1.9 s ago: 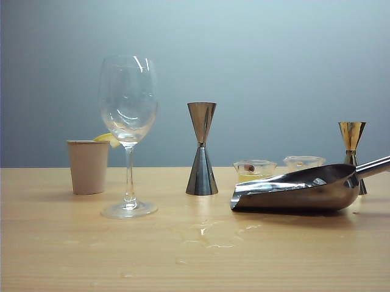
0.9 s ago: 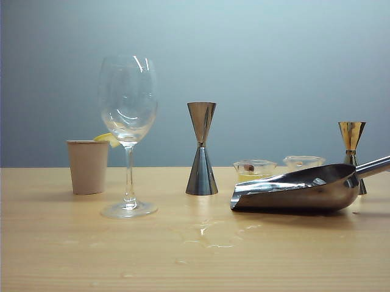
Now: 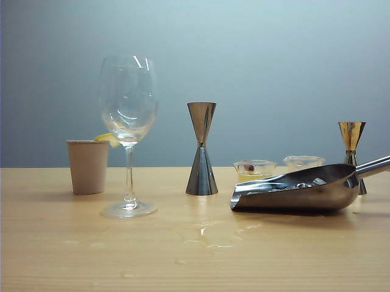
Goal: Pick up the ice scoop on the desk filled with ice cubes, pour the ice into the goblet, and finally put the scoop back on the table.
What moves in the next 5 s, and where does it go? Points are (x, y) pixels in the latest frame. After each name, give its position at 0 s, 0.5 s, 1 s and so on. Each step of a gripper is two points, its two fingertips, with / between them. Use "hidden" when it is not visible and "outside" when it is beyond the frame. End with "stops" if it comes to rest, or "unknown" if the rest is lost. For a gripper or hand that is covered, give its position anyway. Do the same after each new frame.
robot's right gripper: outside outside outside outside (382, 131)/outside (374, 140)/outside (366, 147)/(389, 187) (365, 154)/(385, 189) (367, 159)/(382, 184) (371, 164)/(380, 179) (374, 164)/(379, 174)

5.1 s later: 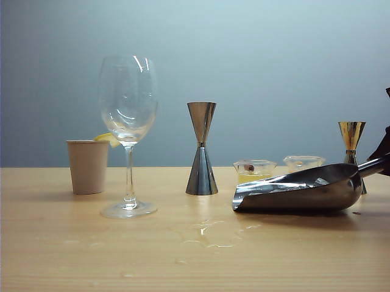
metal ice scoop: (313, 187) (313, 186) (312, 187) (309, 187) (301, 162) (298, 151) (294, 132) (284, 90) (269, 45) (241, 30) (225, 20)
clear ice cubes: (301, 190) (301, 190) (299, 191) (295, 190) (290, 165) hidden hidden hidden hidden hidden hidden
robot's right gripper: (374, 164)/(379, 173) (375, 164)/(379, 171) (372, 165)/(376, 173) (367, 163)/(371, 171) (358, 144)/(360, 151) (355, 139)/(357, 146) (354, 125)/(355, 133) (341, 85)/(341, 92) (321, 49)/(322, 56) (290, 31)/(290, 38) (281, 26)/(282, 32)

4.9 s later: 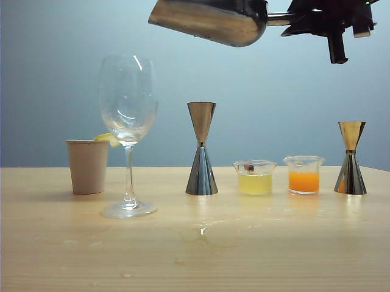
metal ice scoop: (226, 21) (214, 18) (204, 24) (204, 30) (208, 36) (209, 39) (211, 36) (212, 35) (212, 35) (209, 35) (207, 35)
robot's right gripper: (283, 27)/(284, 33) (271, 25)/(272, 32) (262, 27)/(263, 34) (262, 28)/(264, 35) (264, 29)/(266, 36) (265, 29)/(267, 36) (265, 19)/(267, 26) (265, 21)/(268, 28) (265, 20)/(267, 27) (260, 19)/(262, 26) (259, 19)/(262, 26)

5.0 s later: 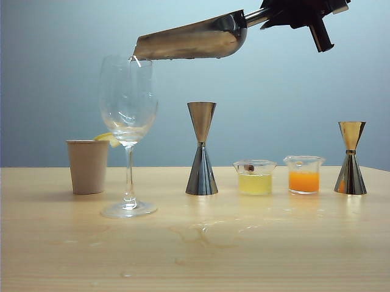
metal ice scoop: (207, 35) (208, 34) (208, 35) (205, 33) (203, 35) (203, 36) (203, 34) (203, 33) (203, 33) (201, 29) (228, 8)
clear ice cubes: hidden hidden hidden (174, 43) (168, 47) (162, 49) (143, 73) (127, 98) (127, 112) stops
robot's right gripper: (259, 19)/(262, 26) (259, 16)/(262, 23) (259, 16)/(262, 23) (257, 15)/(260, 21) (254, 16)/(256, 23) (254, 16)/(256, 23) (253, 12)/(256, 18) (253, 11)/(256, 18) (253, 11)/(256, 18) (254, 11)/(256, 18) outside/(287, 5)

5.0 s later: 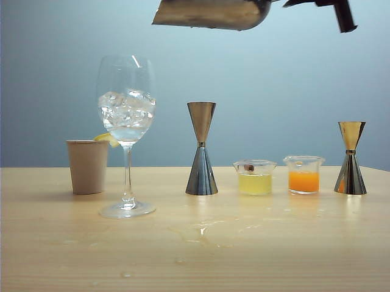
metal ice scoop: (229, 8) (282, 6) (341, 24) (389, 57) (389, 89) (389, 132) (389, 169) (389, 174) stops
robot's right gripper: outside/(288, 4) outside outside outside outside outside outside outside outside outside outside

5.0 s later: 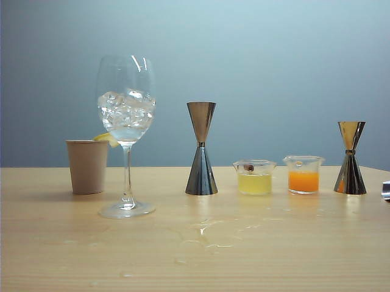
robot's left gripper: outside outside outside outside outside outside outside outside outside (5, 33)/(5, 33) outside

